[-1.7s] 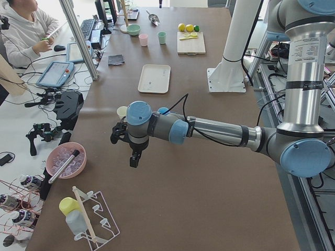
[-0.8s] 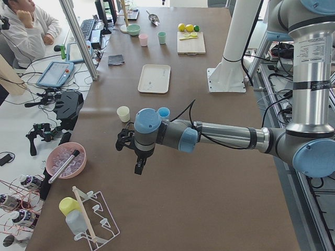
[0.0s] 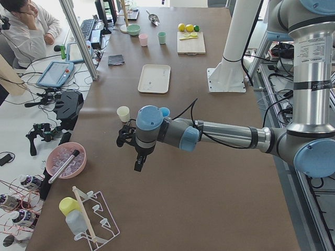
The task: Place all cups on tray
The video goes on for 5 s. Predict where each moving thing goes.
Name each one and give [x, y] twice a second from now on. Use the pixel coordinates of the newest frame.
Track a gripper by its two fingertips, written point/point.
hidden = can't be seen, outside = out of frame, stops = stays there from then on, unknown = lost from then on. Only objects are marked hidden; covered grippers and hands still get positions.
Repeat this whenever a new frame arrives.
green cup: [162, 38] [162, 38] [162, 38] [162, 38] [162, 38] [162, 38] [160, 38] [161, 47] [162, 57] [163, 65] [163, 65]
robot's left gripper: [139, 168]/[146, 151] [139, 165]/[146, 148] [141, 164]/[147, 146] [141, 163]/[146, 145] [141, 160]/[145, 142] [140, 159]/[144, 141] [141, 144]/[144, 128] [150, 127]/[151, 113] [153, 121]/[153, 108] [159, 121]/[159, 109] [166, 123]/[166, 115]
robot's right gripper: [163, 6]/[164, 2] [164, 7]/[165, 4] [165, 14]/[164, 12] [162, 28]/[161, 26] [161, 34]/[161, 31] [163, 36]/[162, 34] [161, 36]/[161, 36] [159, 48]/[159, 47] [163, 61]/[163, 61] [164, 64]/[164, 63] [160, 61]/[161, 57]

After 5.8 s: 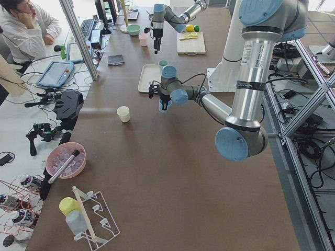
blue cup: [163, 105] [162, 91] [160, 77] stops
pink cup: [143, 40] [143, 40] [143, 40] [143, 40] [143, 40] [143, 41] [144, 47] [146, 55] [149, 64] [150, 68] [150, 68]
robot's left gripper: [161, 96]/[161, 95] [162, 83]/[162, 83] [161, 81]/[161, 81] [161, 82]/[161, 77] [162, 81]/[160, 73] [157, 78]/[156, 69] [141, 89]/[144, 79] [126, 106]/[130, 96] [118, 116]/[121, 106] [119, 122]/[122, 111] [124, 119]/[125, 113]
robot's right gripper: [153, 47]/[155, 44] [149, 36]/[150, 33] [147, 36]/[149, 32] [144, 38]/[146, 34] [144, 39]/[146, 36] [144, 40]/[144, 39] [143, 52]/[143, 52] [150, 64]/[150, 63] [151, 65]/[153, 63] [148, 60]/[151, 56] [147, 59]/[150, 55]

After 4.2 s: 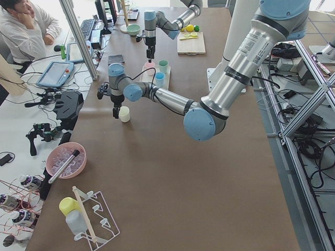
pale yellow cup: [124, 114] [124, 111] [125, 107] [130, 88] [140, 84] [149, 82] stops
robot's left gripper: [117, 118]/[120, 108] [121, 122]/[124, 112] [124, 114]/[125, 113] [128, 92]/[128, 92] [144, 82]/[144, 82] [147, 83]/[147, 81] [139, 95]/[141, 85] [128, 130]/[135, 118] [136, 163]/[143, 149] [138, 169]/[144, 154] [134, 169]/[140, 154]
robot's right gripper: [150, 63]/[153, 60] [148, 59]/[151, 55] [147, 59]/[150, 55] [146, 55]/[149, 51] [145, 50]/[148, 46] [146, 48]/[149, 45] [144, 41]/[147, 38] [147, 25]/[147, 21] [156, 16]/[155, 12] [160, 13]/[159, 9] [161, 12]/[160, 8]

